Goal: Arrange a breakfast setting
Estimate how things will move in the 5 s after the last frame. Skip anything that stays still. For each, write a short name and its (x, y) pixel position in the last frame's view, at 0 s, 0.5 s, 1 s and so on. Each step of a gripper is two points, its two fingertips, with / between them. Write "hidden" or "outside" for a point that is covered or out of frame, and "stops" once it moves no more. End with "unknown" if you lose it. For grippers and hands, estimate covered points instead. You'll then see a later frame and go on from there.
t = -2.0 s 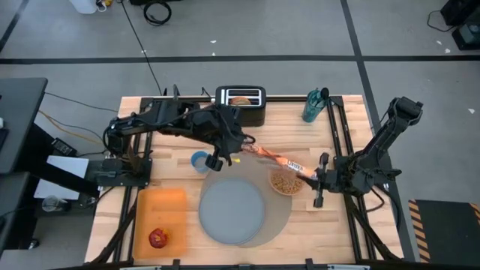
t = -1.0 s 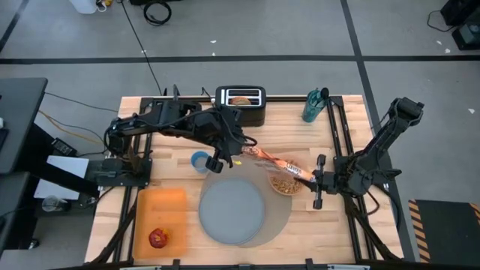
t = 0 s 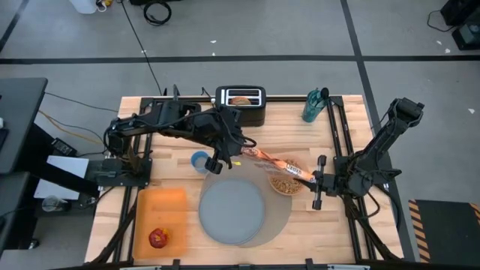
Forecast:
orange Cheerios cereal bag: (277, 164) (276, 163) (277, 161) (280, 159) (282, 154) (280, 146) (275, 142) (272, 139) (270, 137) (266, 127) (260, 125)
robot's left gripper: (246, 142)/(242, 152) (243, 142)/(240, 152) (238, 145)/(234, 154) (239, 147)/(235, 156) (241, 150)/(238, 157) (253, 143)/(249, 153) (263, 138)/(260, 147) (270, 134)/(267, 142) (267, 134)/(267, 134) (259, 127)/(259, 127) (247, 118)/(247, 119)
robot's right gripper: (294, 178)/(294, 178) (296, 176)/(296, 176) (302, 170)/(302, 169) (307, 160)/(307, 159) (306, 150)/(306, 149) (307, 137)/(307, 136) (302, 134)/(302, 134) (297, 133)/(297, 133) (294, 136)/(295, 131) (324, 137)/(323, 120) (319, 145)/(318, 130)

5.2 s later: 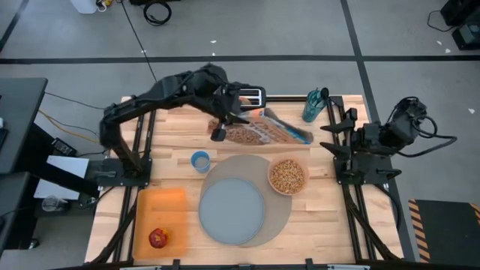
orange Cheerios cereal bag: (257, 128) (232, 116) (206, 105) (184, 93) (178, 96) (171, 100) (169, 101) (166, 102) stops
robot's left gripper: (249, 123)/(248, 123) (213, 115)/(213, 115) (180, 105)/(180, 106) (172, 98)/(173, 98) (171, 105)/(171, 105) (166, 112)/(167, 112) (164, 114)/(167, 115) (159, 113)/(171, 116) (159, 109)/(172, 114) (156, 103)/(170, 109) (149, 97)/(165, 105)
robot's right gripper: (320, 144)/(320, 129) (330, 139)/(330, 124) (315, 149)/(317, 134) (300, 157)/(303, 142) (301, 153)/(305, 139) (297, 158)/(301, 146) (296, 157)/(300, 146) (295, 153)/(299, 142) stops

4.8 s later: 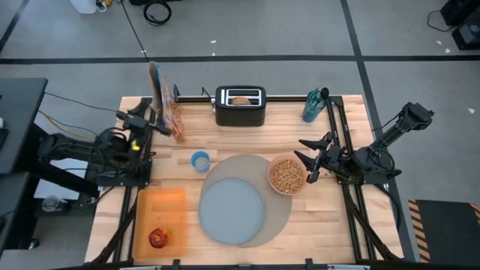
robot's left gripper: (148, 99)/(163, 105) (162, 103)/(176, 117) (193, 146)/(193, 165) (205, 145)/(207, 161) (204, 155)/(205, 170) (200, 178)/(196, 193) (180, 209)/(171, 223) (162, 225)/(156, 240) (155, 236)/(150, 249) (157, 235)/(154, 243) (157, 237)/(157, 240)
robot's right gripper: (294, 151)/(298, 141) (293, 150)/(298, 140) (286, 159)/(289, 149) (283, 161)/(286, 152) (276, 165)/(279, 155) (270, 166)/(273, 155) (264, 149)/(268, 139) (257, 146)/(263, 137) (254, 150)/(259, 140) stops

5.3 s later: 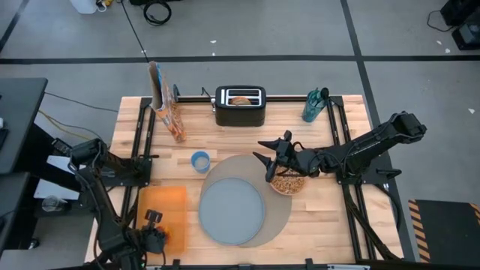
red apple: (159, 237) (170, 221) (205, 211) (214, 202) stops
robot's left gripper: (158, 238)/(157, 238) (166, 221)/(166, 222) (202, 212)/(201, 212) (211, 202)/(210, 203) (213, 200)/(211, 204) (218, 178)/(215, 188) (236, 128)/(237, 139) (235, 132)/(235, 143) (216, 153)/(216, 164) (210, 157)/(210, 168) (209, 157)/(210, 168)
robot's right gripper: (253, 152)/(258, 142) (253, 158)/(257, 148) (258, 171)/(263, 160) (264, 176)/(269, 165) (264, 174)/(269, 163) (263, 171)/(268, 160) (266, 173)/(271, 162) (255, 155)/(258, 145) (248, 118)/(250, 109) (237, 103)/(239, 94) (237, 101)/(238, 92)

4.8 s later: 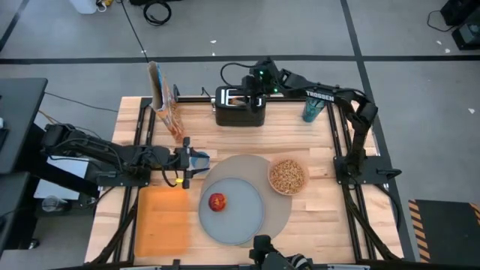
bagel half: (240, 103) (240, 103) (240, 103) (240, 103) (239, 101) (240, 98) (243, 139) (242, 187) (243, 208) (245, 211) (246, 211)
robot's left gripper: (209, 158)/(209, 168) (209, 157)/(210, 167) (209, 157)/(210, 167) (209, 157)/(209, 167) (209, 157)/(209, 168) (209, 157)/(209, 168) (209, 157)/(210, 167) (208, 153)/(208, 164) (207, 149)/(209, 160) stops
robot's right gripper: (236, 100)/(237, 91) (238, 101)/(239, 93) (239, 102)/(240, 95) (238, 102)/(239, 96) (238, 100)/(238, 99) (238, 80)/(238, 78) (239, 132)/(238, 130) (237, 178)/(236, 177) (236, 199)/(236, 198) (241, 202)/(241, 199) (249, 171)/(250, 164)

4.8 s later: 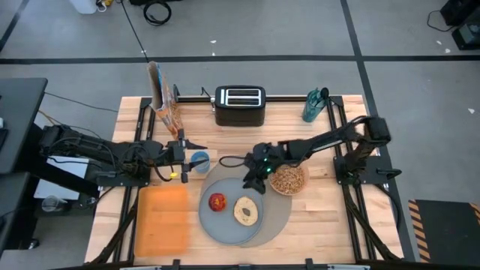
black spoon: (317, 103) (317, 103) (317, 103) (317, 103) (316, 103) (312, 104) (304, 105) (296, 106) (287, 120) (276, 150) (266, 181)
robot's right gripper: (242, 189)/(243, 183) (272, 131)/(276, 124) (315, 95)/(323, 90) (321, 90)/(328, 86) (322, 90)/(326, 88) (324, 91)/(324, 91) (323, 83)/(323, 83) (327, 74)/(327, 73) (288, 108)/(288, 108) (259, 151)/(259, 150) (253, 173)/(253, 172)

